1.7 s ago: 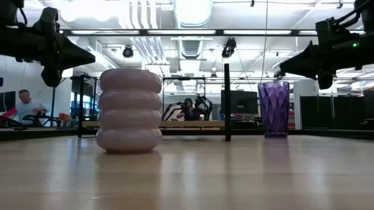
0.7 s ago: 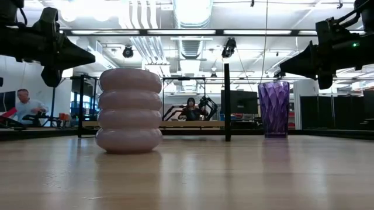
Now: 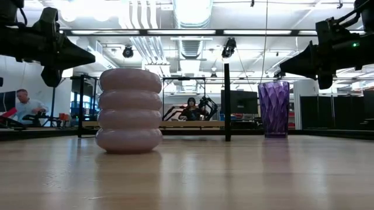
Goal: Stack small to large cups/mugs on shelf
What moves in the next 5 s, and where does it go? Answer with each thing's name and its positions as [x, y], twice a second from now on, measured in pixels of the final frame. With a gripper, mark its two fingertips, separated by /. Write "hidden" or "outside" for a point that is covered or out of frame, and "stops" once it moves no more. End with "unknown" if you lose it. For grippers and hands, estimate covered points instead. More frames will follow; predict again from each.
robot's left gripper: [95, 62]/[95, 61] [95, 62]/[95, 61] [95, 59]/[95, 58] [96, 23]/[96, 22] outside outside outside stops
robot's right gripper: [279, 67]/[279, 69] [282, 74]/[283, 74] [285, 72]/[286, 74] [271, 17]/[272, 19] [287, 24]/[289, 24] outside [288, 4]/[289, 5] [289, 24]/[290, 24] [285, 58]/[287, 58] [274, 78]/[276, 78] [268, 68]/[270, 69]

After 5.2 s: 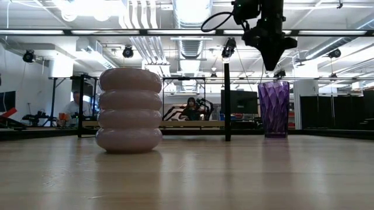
purple faceted tumbler: [274, 110] [274, 110] [274, 110] [274, 110] [274, 110] [274, 108] [265, 87] [246, 43] [218, 41] [212, 63] [207, 85]
robot's right gripper: [268, 71]/[270, 71] [267, 77]/[268, 78] [266, 79]/[268, 80] [264, 80]/[266, 80] [265, 82]/[267, 82] [267, 89]/[268, 89] [264, 60]/[264, 60] [244, 12]/[244, 12] [220, 28]/[220, 28] [201, 52]/[201, 52] [202, 62]/[202, 62]

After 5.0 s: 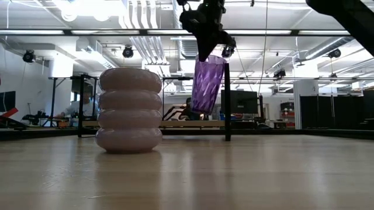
purple faceted tumbler: [207, 85] [207, 88] [204, 90] stops
robot's left gripper: outside outside outside outside outside [133, 37]/[133, 36] [131, 61]/[130, 60] [135, 78]/[135, 77] [137, 92]/[137, 92] [142, 82]/[142, 82] [142, 74]/[142, 74]
robot's right gripper: [202, 62]/[202, 62] [202, 67]/[202, 67] [198, 67]/[200, 67] [195, 63]/[197, 64] [202, 21]/[204, 23] outside outside outside stops

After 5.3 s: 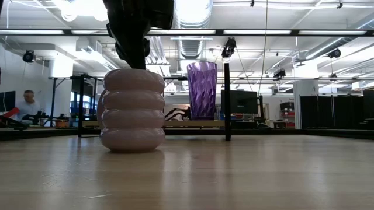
pink ribbed mug: [133, 110] [132, 110] [129, 103] [130, 88] [144, 82] [156, 91] [155, 101] [157, 101] [158, 101] stops
robot's left gripper: [143, 76]/[143, 72] [138, 94]/[137, 91] [139, 96]/[139, 96] [135, 69]/[135, 69] [147, 75]/[147, 75] [155, 83]/[155, 83] [157, 89]/[157, 89] [161, 89]/[161, 90] [163, 90]/[163, 90] [165, 83]/[165, 84] [153, 47]/[153, 46]

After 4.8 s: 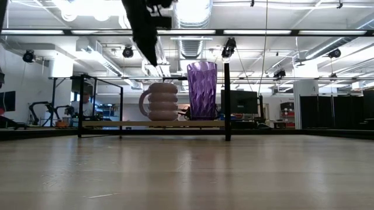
light blue cup: hidden hidden hidden hidden hidden hidden hidden [189, 1] [183, 5] [160, 33] [143, 52]
robot's left gripper: [155, 64]/[155, 64] [147, 25]/[148, 24] [139, 12]/[139, 9] [135, 15]/[135, 12] [135, 16]/[135, 13] [135, 15]/[135, 12] [135, 15]/[135, 12] [129, 12]/[129, 7] [96, 22]/[96, 18] [106, 31]/[106, 25] [57, 36]/[58, 33]
robot's right gripper: outside outside outside outside outside outside outside outside outside [161, 18]/[161, 18] [144, 49]/[144, 49]

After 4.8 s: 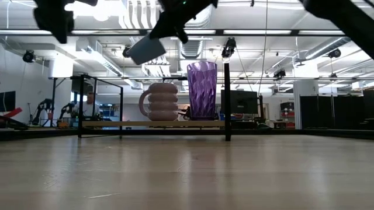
light blue cup: [146, 50] [138, 56] [136, 66] [162, 87] [170, 100] [164, 108] [160, 114] stops
robot's left gripper: [64, 40]/[63, 35] [83, 43]/[83, 42] [79, 51]/[80, 51] [77, 54]/[76, 53] [65, 62]/[64, 61] [68, 61]/[67, 60] [70, 60]/[70, 59] [109, 39]/[106, 37] [135, 78]/[132, 76] [151, 64]/[149, 62] [146, 72]/[144, 71]
robot's right gripper: [150, 36]/[150, 36] [142, 54]/[142, 54] [151, 51]/[151, 51] [163, 72]/[163, 72] [176, 82]/[176, 82] [171, 93]/[172, 93] [158, 85]/[160, 89] [187, 23]/[190, 28] [218, 19]/[221, 22] [224, 18]/[227, 20] [222, 22]/[224, 23]

